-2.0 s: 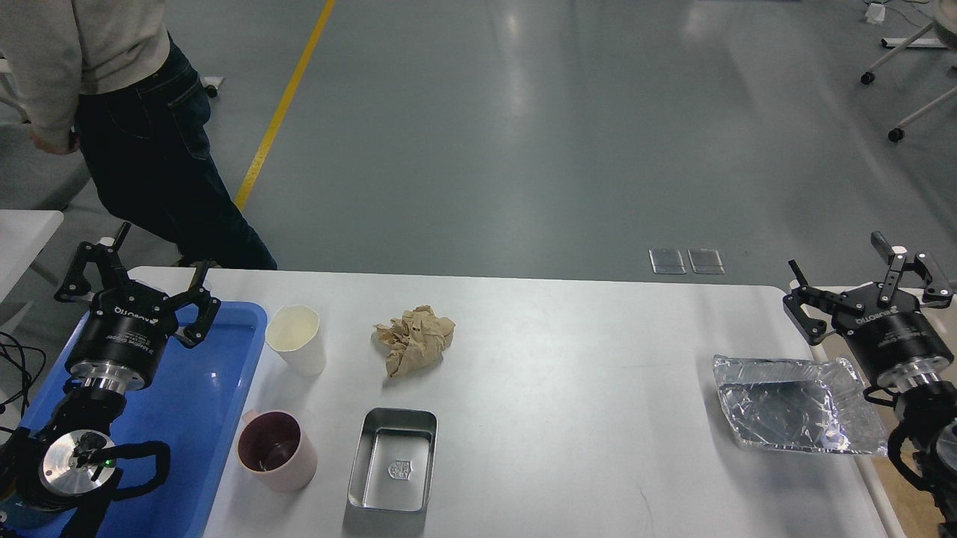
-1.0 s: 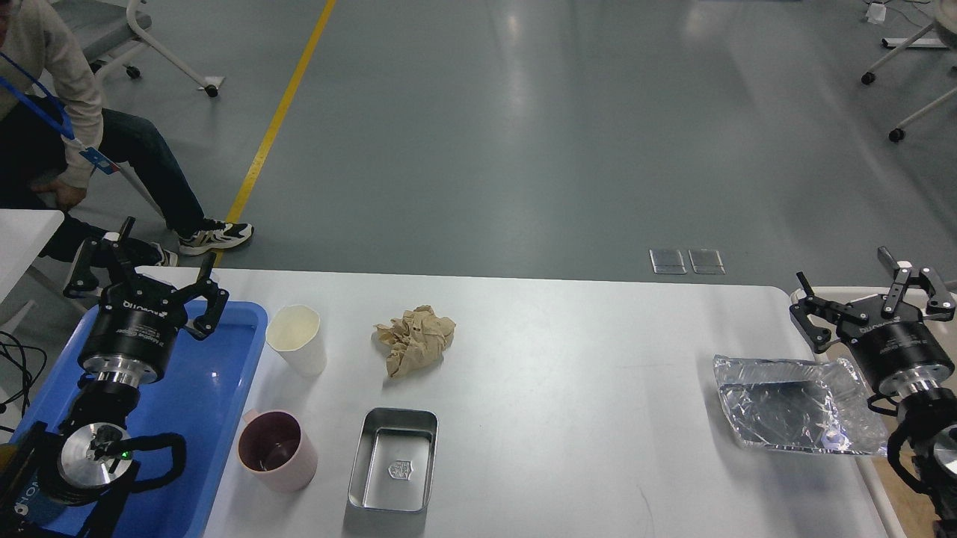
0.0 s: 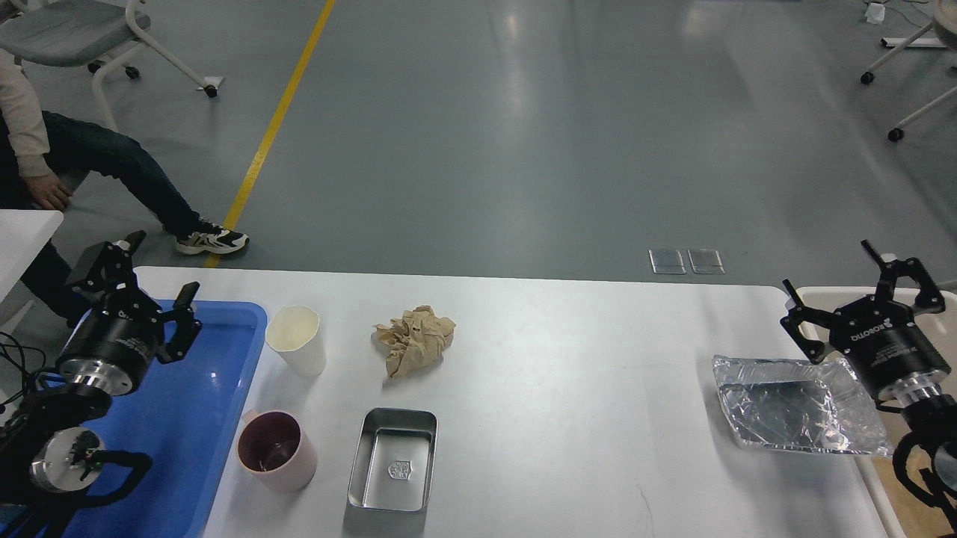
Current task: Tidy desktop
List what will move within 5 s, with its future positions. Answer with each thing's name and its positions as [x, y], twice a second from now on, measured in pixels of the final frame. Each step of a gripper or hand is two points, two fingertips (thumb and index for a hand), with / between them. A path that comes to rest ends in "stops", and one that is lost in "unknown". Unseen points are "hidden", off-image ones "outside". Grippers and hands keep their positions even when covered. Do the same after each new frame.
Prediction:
pink mug: [277, 450] [277, 450] [277, 450] [277, 450] [277, 450] [277, 450] [277, 450] [281, 453] [298, 459] [252, 423] [144, 394]
robot's left gripper: [148, 235]/[198, 281] [97, 243]/[104, 300] [90, 283]/[44, 319] [117, 310]/[66, 337] [190, 376]/[143, 397] [233, 433]/[190, 458] [259, 435]/[223, 454] [266, 449]/[244, 461] [271, 456]/[271, 456] [231, 416]/[230, 417] [103, 382]/[102, 382]
robot's right gripper: [859, 235]/[788, 270] [838, 242]/[775, 284] [832, 248]/[773, 292] [852, 245]/[792, 291] [846, 249]/[788, 295] stops

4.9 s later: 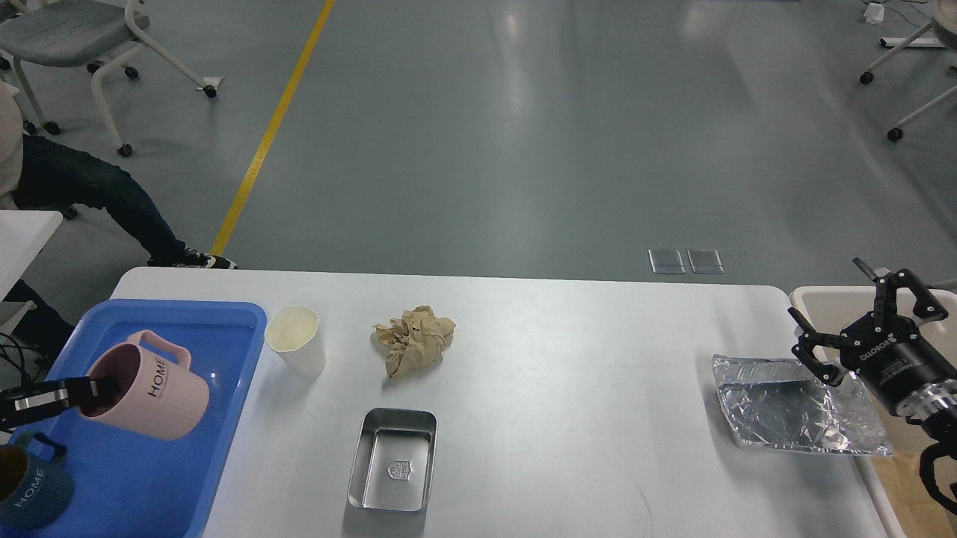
pink mug: [147, 389] [132, 420] [118, 460] [131, 471] stops
robot's left gripper: [128, 384]/[127, 384] [84, 403]/[81, 404] [87, 464]/[83, 465] [109, 461]/[79, 473] [124, 437]/[72, 457] [89, 309]/[35, 325] [101, 273]/[48, 287] [141, 263]/[94, 282] [182, 268]/[141, 290] [283, 332]/[244, 348] [329, 381]/[289, 393]

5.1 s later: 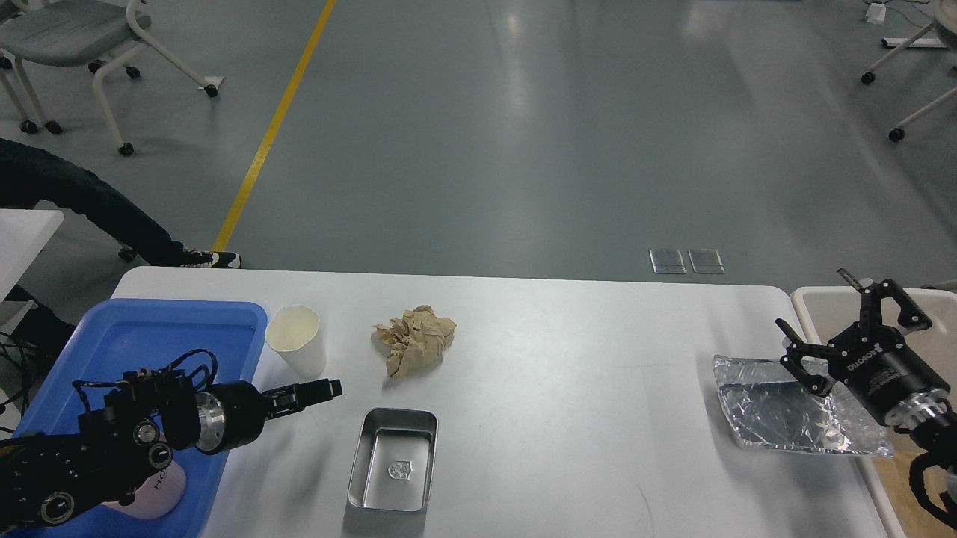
small steel tray: [393, 460] [393, 460] [390, 460] [373, 445] [330, 357] [247, 294] [155, 301] [155, 319] [160, 336] [164, 356] [167, 352]
robot's left gripper: [341, 383]/[301, 394] [380, 421]/[341, 421] [370, 449]/[367, 448] [362, 435]/[362, 435] [321, 348]/[321, 348] [229, 279]/[229, 279] [132, 296]/[131, 296] [118, 324]/[118, 324] [142, 345]/[141, 345] [139, 357]/[138, 357] [165, 350]/[114, 362]

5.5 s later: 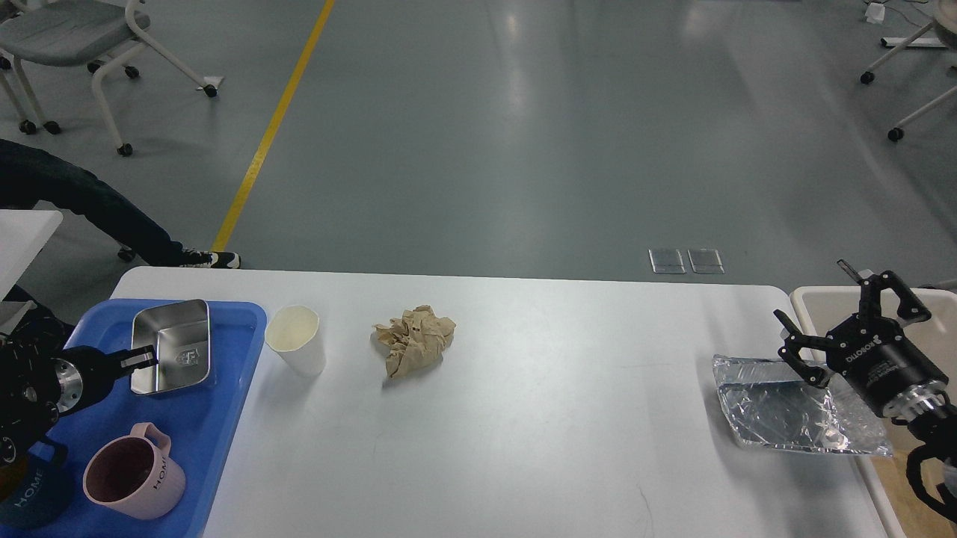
small steel tray: [170, 347] [174, 349] [171, 351] [175, 352] [176, 362] [184, 365] stops
robot's left gripper: [168, 344]/[113, 360] [173, 346]/[119, 362] [170, 349]/[115, 365] [174, 351]/[120, 366] [173, 360]/[118, 375] [145, 329]/[90, 349] [84, 172]/[77, 226] [209, 124]/[223, 182] [194, 135]/[230, 195] [139, 198]/[208, 238] [118, 243]/[191, 276]
robot's right gripper: [835, 256]/[778, 302] [834, 258]/[777, 304] [835, 257]/[777, 302] [834, 259]/[777, 305] [835, 258]/[778, 304] [837, 257]/[780, 303] [839, 250]/[782, 296] [843, 250]/[786, 297] [860, 247]/[803, 296] [872, 240]/[819, 292] [882, 238]/[836, 294]

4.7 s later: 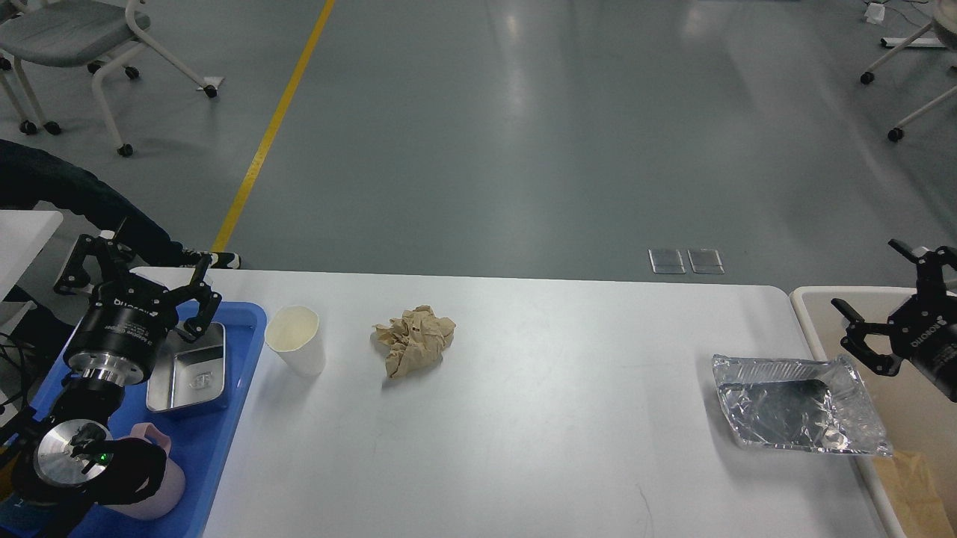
robot's left gripper: [137, 217]/[207, 252] [110, 249]/[183, 281] [96, 270]/[170, 301] [53, 255]/[134, 284] [34, 243]/[119, 271] [101, 270]/[173, 304] [100, 276]/[173, 307] [108, 280]/[181, 310] [118, 286]/[189, 317] stops
robot's right gripper: [885, 237]/[833, 290] [877, 237]/[836, 295] [925, 223]/[924, 281] [868, 265]/[921, 294] [896, 322]/outside outside [910, 345]/outside [950, 412]/outside [885, 353]/[947, 363] [844, 376]/[905, 376] [830, 389]/[890, 385]

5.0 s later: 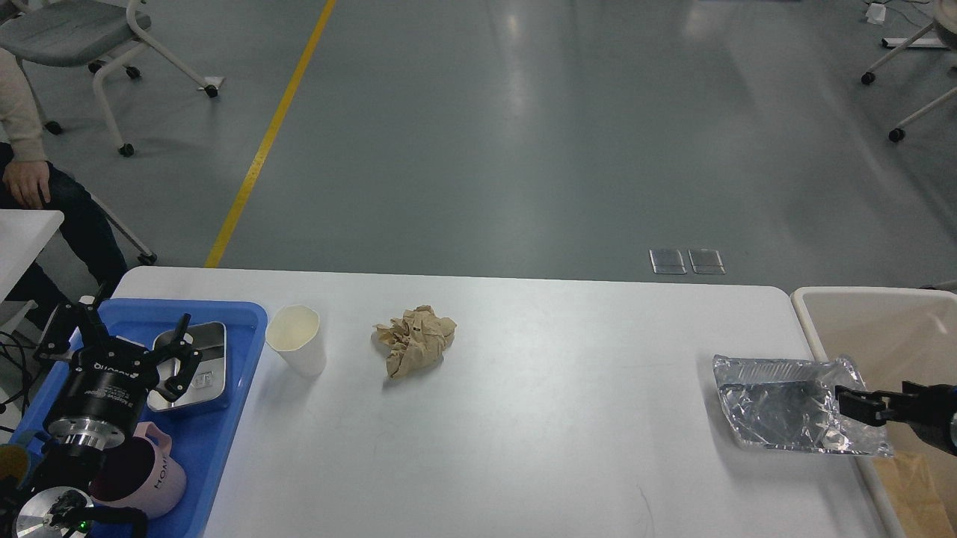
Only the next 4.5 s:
aluminium foil tray: [797, 405] [797, 405] [797, 405] [797, 405] [795, 389] [796, 347] [831, 306] [833, 317] [834, 329] [719, 328]
human hand: [48, 199]/[37, 208] [62, 203]/[52, 210] [68, 205]/[58, 211] [63, 202]/[52, 209] [59, 202]/[49, 209] [63, 202]/[52, 208] [62, 202]/[51, 208] [59, 200]/[48, 207] [56, 199]/[45, 206] outside
robot's left gripper: [116, 283]/[187, 313] [116, 285]/[187, 315] [118, 288]/[189, 319] [119, 290]/[189, 321] [119, 290]/[189, 320] [117, 291]/[187, 321] [116, 293]/[185, 324] [131, 300]/[197, 331] stops
robot's right gripper: [832, 388]/[893, 384] [828, 402]/[889, 396] [828, 407]/[890, 402] [847, 409]/[855, 409] [848, 407]/[848, 407] [847, 380]/[847, 380] [875, 336]/[875, 336] [897, 357]/[897, 357] [910, 360]/[910, 360] [771, 333]/[771, 333]

